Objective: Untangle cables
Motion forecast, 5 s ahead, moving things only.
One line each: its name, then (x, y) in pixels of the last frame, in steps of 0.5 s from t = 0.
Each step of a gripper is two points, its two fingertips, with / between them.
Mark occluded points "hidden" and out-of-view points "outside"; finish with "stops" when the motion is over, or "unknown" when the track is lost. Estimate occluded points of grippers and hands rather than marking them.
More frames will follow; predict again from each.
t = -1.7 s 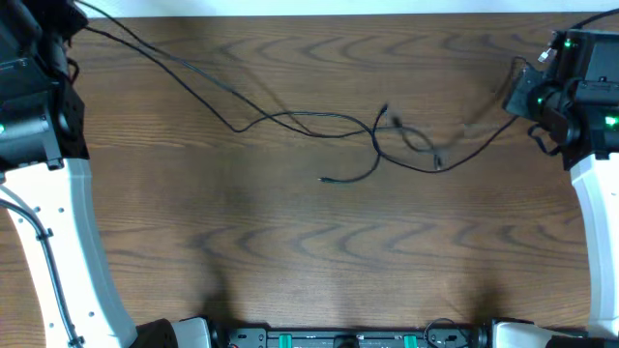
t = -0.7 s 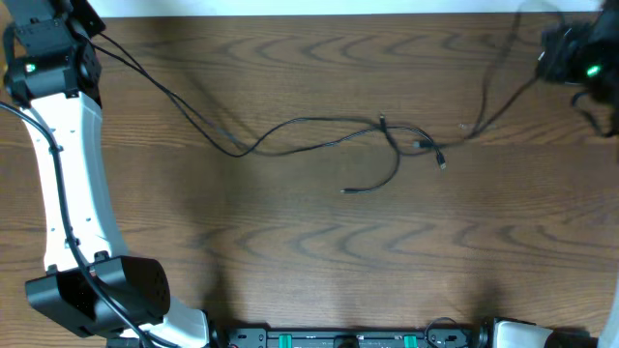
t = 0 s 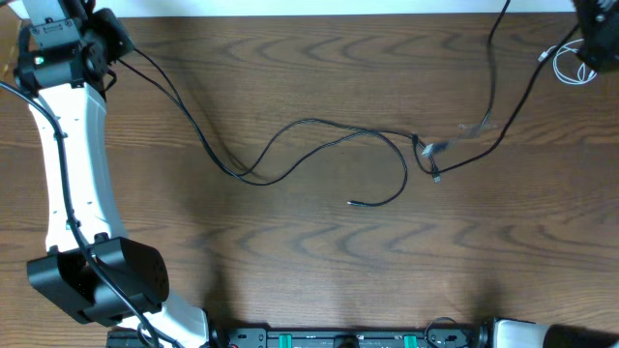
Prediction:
long black cable: (288, 146) (295, 152) stops
short black cable: (503, 104) (518, 100) (529, 102) (564, 118) (598, 160) (610, 193) (600, 200) (584, 207) (582, 207) (582, 207) (586, 201)
robot's left gripper: (103, 35)/(105, 34) (139, 46)/(144, 43) (150, 57)/(165, 50) stops
robot's right gripper: outside outside outside outside outside outside outside outside (617, 133)/outside (576, 172)/(597, 187) (572, 176)/(580, 181)

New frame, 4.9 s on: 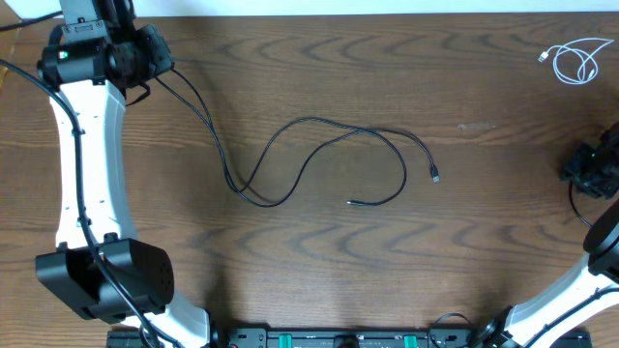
long black cable: (298, 155) (298, 155) (298, 155) (298, 155) (298, 155) (295, 150) (290, 141) stops
short black cable: (582, 207) (599, 176) (610, 155) (610, 148) (605, 152) (602, 157) stops
robot's left gripper: (151, 60)/(167, 52) (150, 60)/(168, 52) (150, 60)/(168, 52) (150, 60)/(168, 52) (149, 59)/(168, 51) (195, 67)/(213, 60) (309, 119)/(336, 117) (301, 101)/(344, 97) (126, 94)/(165, 62) (83, 113)/(119, 75) (82, 114)/(118, 76)
robot's right gripper: (569, 177)/(582, 186) (584, 162)/(584, 162) outside outside outside (511, 68)/(547, 82) (496, 73)/(529, 89) (485, 79)/(518, 93) (325, 92)/(359, 77) (227, 165)/(253, 136) (220, 169)/(239, 146)

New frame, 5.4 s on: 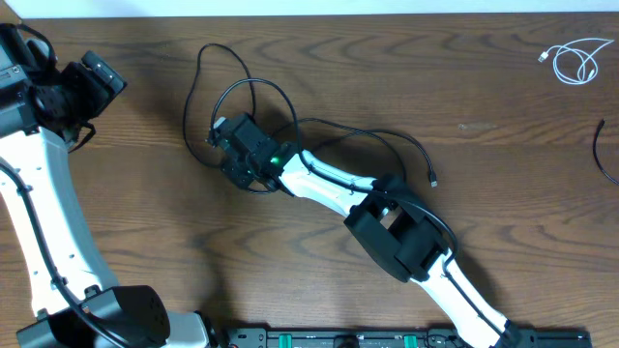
long black cable: (290, 138) (332, 140) (387, 139) (393, 145) (385, 152) (390, 153) (404, 157) (416, 159) (425, 159) (434, 159) (443, 165)
robot's right gripper: (224, 168)/(236, 154) (271, 159)/(271, 159) (368, 100)/(368, 100) (331, 131)/(331, 131) (276, 138)/(296, 133) (284, 129)/(288, 128) (317, 138)/(317, 138) (348, 143)/(348, 143) (364, 149)/(385, 144) (362, 163)/(378, 159) (376, 172)/(376, 172)

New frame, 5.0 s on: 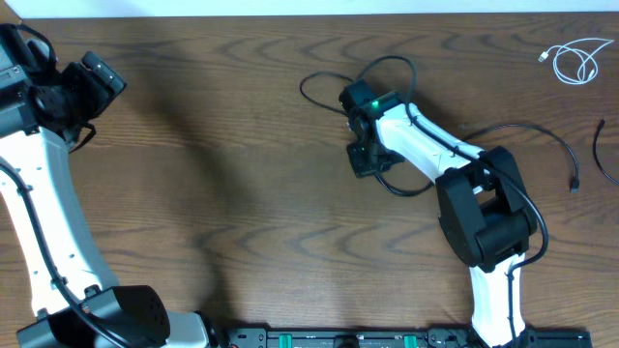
long black cable: (439, 162) (500, 195) (561, 228) (574, 190) (582, 157) (581, 168) (583, 168) (574, 180) stops
robot's left gripper: (82, 115)/(118, 77) (82, 115)/(118, 77) (89, 105)/(126, 68) (103, 92)/(141, 59) (111, 88)/(150, 56) (135, 92)/(174, 62) (136, 89)/(174, 60) (137, 76)/(175, 48) (117, 51)/(163, 28) (114, 56)/(163, 34) (114, 56)/(163, 34)
robot's right gripper: (374, 171)/(374, 171) (474, 97)/(474, 97) outside outside outside (602, 139)/(602, 139) outside (615, 118)/outside (600, 50)/outside (496, 81)/(561, 69) (481, 104)/(543, 98)

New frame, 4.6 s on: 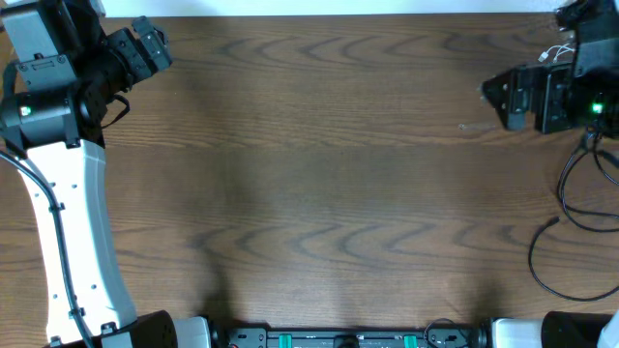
robot's left gripper: (114, 56)/(163, 34) (114, 56)/(163, 34) (114, 57)/(163, 34) (114, 57)/(163, 34) (114, 57)/(163, 34) (114, 57)/(163, 34) (114, 57)/(163, 34) (114, 57)/(163, 34) (116, 83)/(167, 62) (155, 139)/(211, 139) (183, 191)/(234, 195)
robot's right gripper: (485, 89)/(548, 79) (482, 107)/(544, 101) (506, 87)/(582, 77) (508, 138)/(584, 132) (483, 178)/(548, 173) (462, 195)/(517, 191) stops

